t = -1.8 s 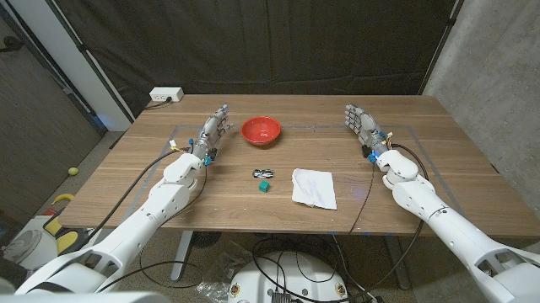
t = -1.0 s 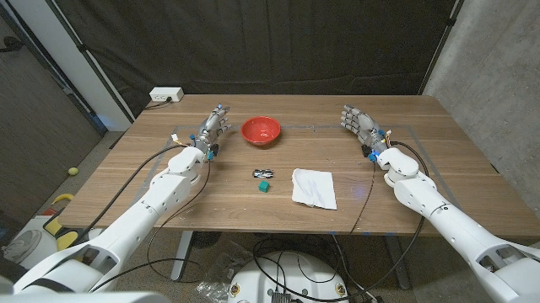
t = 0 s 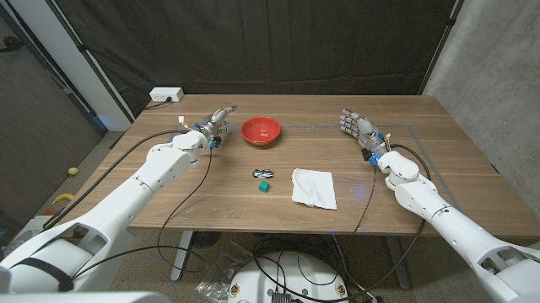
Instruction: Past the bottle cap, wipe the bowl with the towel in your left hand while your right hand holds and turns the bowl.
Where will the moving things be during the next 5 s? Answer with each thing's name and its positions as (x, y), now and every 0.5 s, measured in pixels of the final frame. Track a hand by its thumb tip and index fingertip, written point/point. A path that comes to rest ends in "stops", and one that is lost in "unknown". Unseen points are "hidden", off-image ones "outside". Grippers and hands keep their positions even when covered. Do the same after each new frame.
left robot hand: (232, 127)/(235, 107) (231, 125)/(239, 105) (231, 124)/(241, 105) (231, 124)/(242, 106) (233, 124)/(243, 106) (233, 126)/(242, 108) (229, 128)/(238, 111) (225, 130)/(234, 113) (222, 133)/(231, 115) (220, 135)/(229, 117) (219, 136)/(227, 119)
right robot hand: (341, 127)/(343, 110) (340, 130)/(339, 114) (339, 133)/(336, 118) (339, 135)/(334, 120) (339, 136)/(332, 122) (335, 136)/(328, 122) (321, 129)/(320, 120) (307, 125)/(312, 117) (297, 123)/(304, 115) (289, 122)/(296, 113) (281, 122)/(286, 110)

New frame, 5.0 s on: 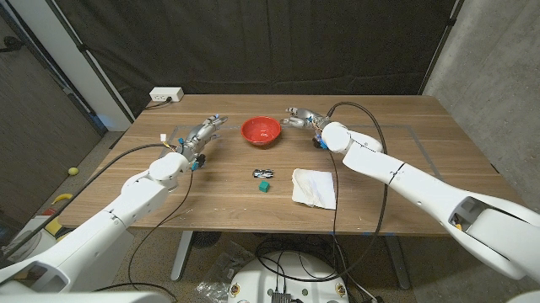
red bowl: (261, 130) (261, 130) (261, 130) (261, 130) (261, 130) (261, 130) (263, 131) (269, 133) (270, 135) (275, 135) (284, 132)
left robot hand: (219, 136)/(227, 119) (217, 138)/(224, 120) (216, 140)/(221, 122) (213, 142)/(218, 123) (212, 142)/(216, 122) (212, 141)/(216, 122) (214, 140)/(218, 121) (216, 138)/(219, 120) (218, 138)/(221, 120) (222, 137)/(226, 118) (228, 135)/(235, 117)
right robot hand: (281, 122)/(286, 110) (271, 120)/(277, 109) (263, 119)/(268, 107) (261, 119)/(264, 108) (264, 121)/(267, 111) (269, 123)/(270, 115) (273, 124)/(274, 116) (276, 125)/(276, 118) (278, 127)/(278, 119) (285, 125)/(285, 118) (295, 121)/(297, 115)

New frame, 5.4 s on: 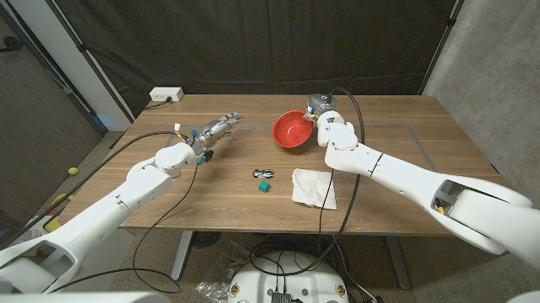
red bowl: (293, 129) (302, 124) (314, 118) (325, 114) (335, 111) (343, 109) (348, 107) (351, 108) stops
left robot hand: (235, 132)/(243, 118) (259, 122)/(252, 114) (272, 128)/(267, 117) (283, 137)/(282, 120) (292, 149)/(296, 126) (296, 162)/(305, 136) (295, 171)/(310, 143) (293, 178)/(313, 153) (292, 182)/(316, 160) (292, 182)/(320, 166) (294, 183)/(321, 172)
right robot hand: (304, 117)/(307, 113) (316, 114)/(320, 110) (329, 110)/(333, 108) (342, 109)/(346, 107) (352, 109)/(356, 107) (360, 110)/(364, 108) (365, 109)/(370, 107) (368, 111)/(372, 109) (370, 112)/(374, 110) stops

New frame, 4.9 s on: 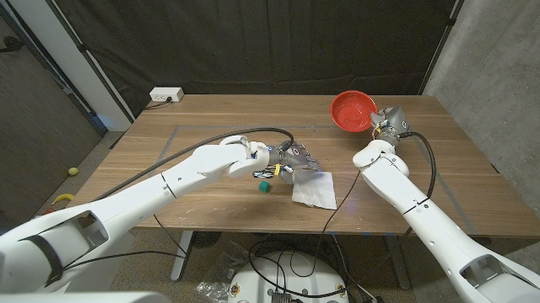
red bowl: (354, 111) (354, 111) (354, 110) (352, 110) (350, 107) (350, 106) (351, 104) (348, 104) (341, 106) (333, 106) (327, 106)
white towel: (314, 189) (314, 189) (318, 189) (320, 182) (318, 174) (319, 156) (316, 134) (307, 116) (300, 104) (298, 95) (300, 90)
left robot hand: (293, 183)/(321, 171) (298, 183)/(319, 176) (301, 181)/(319, 177) (301, 176)/(312, 172) (300, 166)/(308, 161) (299, 151)/(307, 144) (295, 135)/(301, 123) (288, 123)/(293, 110) (283, 117)/(288, 102) (284, 111)/(288, 96) (288, 106)/(290, 93)
right robot hand: (371, 114)/(375, 112) (371, 114)/(375, 112) (370, 114)/(375, 111) (369, 113)/(373, 110) (367, 111)/(371, 110) (365, 112)/(369, 112) (364, 114)/(367, 117) (360, 113)/(363, 118) (351, 111)/(355, 117) (342, 109)/(348, 113) (338, 107)/(344, 109)

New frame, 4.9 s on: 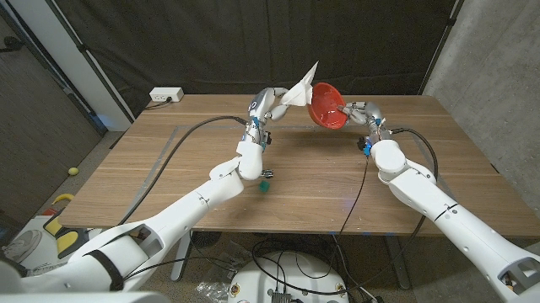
white towel: (300, 90) (304, 88) (308, 86) (311, 86) (316, 97) (314, 95) (311, 85) (309, 76) (319, 77) (325, 81) (329, 90)
left robot hand: (287, 106)/(289, 93) (293, 106)/(295, 94) (298, 106)/(300, 95) (304, 106)/(304, 96) (305, 111)/(307, 100) (303, 109)/(305, 98) (301, 100)/(303, 91) (299, 92)/(301, 83) (309, 94)/(310, 85) (315, 99)/(317, 90) (316, 106)/(319, 97)
right robot hand: (337, 107)/(344, 109) (339, 108)/(345, 109) (341, 109)/(347, 109) (343, 109)/(348, 108) (346, 110)/(350, 109) (344, 109)/(349, 111) (341, 109)/(347, 110) (338, 108)/(344, 109) (339, 105)/(345, 107) (343, 107)/(349, 108) (347, 113)/(351, 113)

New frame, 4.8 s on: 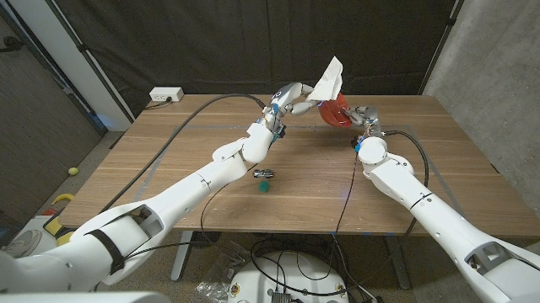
red bowl: (334, 106) (335, 111) (341, 114) (340, 117) (337, 128) (333, 139) (332, 145) stops
white towel: (327, 83) (332, 101) (321, 104) (310, 113) (301, 120) (292, 128) (287, 134) (281, 146) stops
left robot hand: (316, 103)/(318, 93) (317, 111)/(321, 102) (306, 113)/(310, 104) (294, 119)/(296, 111) (285, 124)/(288, 117) (277, 129)/(279, 123) (272, 134)/(276, 128) (274, 137)/(280, 125) (275, 135)/(282, 123) (281, 133)/(281, 113) (286, 132)/(280, 105)
right robot hand: (344, 110)/(349, 110) (350, 117)/(354, 116) (356, 118)/(360, 117) (356, 118)/(360, 116) (352, 125)/(357, 123) (348, 133)/(353, 130) (347, 139)/(352, 135) (348, 141)/(353, 136) (346, 139)/(354, 133) (341, 131)/(343, 126) (337, 125)/(334, 122)

